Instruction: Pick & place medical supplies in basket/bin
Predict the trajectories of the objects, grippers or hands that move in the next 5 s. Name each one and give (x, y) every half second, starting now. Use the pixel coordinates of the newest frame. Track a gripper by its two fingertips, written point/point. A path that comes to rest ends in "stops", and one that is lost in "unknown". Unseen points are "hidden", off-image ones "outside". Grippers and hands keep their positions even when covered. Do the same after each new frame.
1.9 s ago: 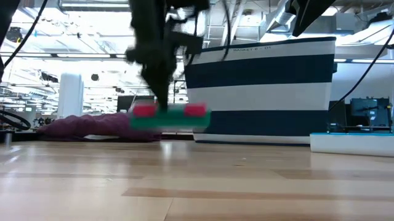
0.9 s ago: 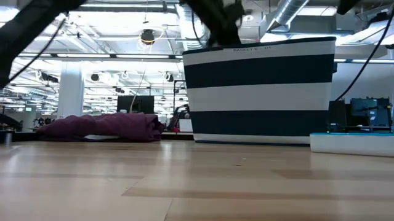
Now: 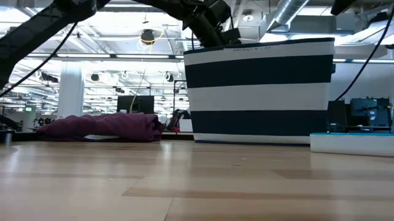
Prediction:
white and blue pill organizer: (369, 144) (369, 144) (369, 144) (369, 144) (350, 145) (302, 146) (287, 146) (231, 146) (217, 146) stops
robot's left gripper: (236, 73)/(238, 73) (222, 4)/(224, 2) outside outside outside (107, 5)/(109, 1) (163, 50)/(168, 49) (177, 75)/(184, 76) (185, 98)/(191, 98) (192, 114)/(193, 114) (196, 122)/(196, 122)
robot's right gripper: (348, 1)/(336, 12) (328, 8)/(320, 17) (341, 65)/(342, 64) (389, 107)/(386, 101) (387, 132)/(387, 128) (282, 98)/(286, 108) (335, 107)/(332, 118) (310, 139)/(310, 144) (247, 59)/(246, 74) (250, 103)/(249, 113) (270, 109)/(269, 118)

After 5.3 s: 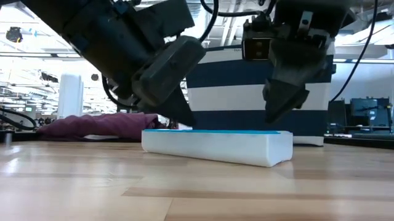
white and blue pill organizer: (217, 146) (216, 146) (215, 147) (214, 147) (214, 138) (214, 123) (208, 112) hidden hidden hidden hidden
robot's left gripper: (194, 117)/(194, 117) (184, 129)/(184, 129) (180, 131)/(180, 131) (173, 133)/(173, 133) (166, 136)/(166, 136) (172, 149)/(172, 149) (157, 77)/(157, 77) outside outside outside outside
robot's right gripper: (270, 107)/(268, 118) (258, 117)/(259, 129) (239, 132)/(244, 149) (231, 127)/(238, 149) (220, 106)/(227, 136) (205, 100)/(213, 128) (204, 94)/(206, 113) outside outside (258, 73)/(263, 75) (260, 106)/(265, 107)

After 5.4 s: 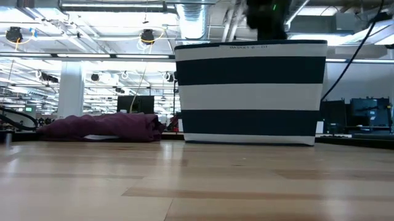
robot's left gripper: outside outside (89, 20)/(89, 20) outside outside outside (132, 4)/(132, 4) (133, 13)/(133, 13) (146, 21)/(146, 21) (125, 31)/(125, 31) (95, 11)/(95, 11)
robot's right gripper: (258, 56)/(264, 62) outside outside/(324, 10) outside outside outside/(306, 7) outside outside/(331, 19) (334, 20)/(314, 38) (326, 37)/(310, 55) (326, 38)/(310, 57)

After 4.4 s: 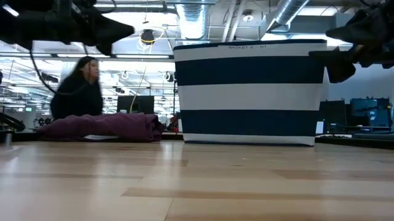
robot's left gripper: (135, 28)/(135, 28) (97, 11)/(97, 11) (98, 56)/(98, 56) (98, 61)/(98, 61) stops

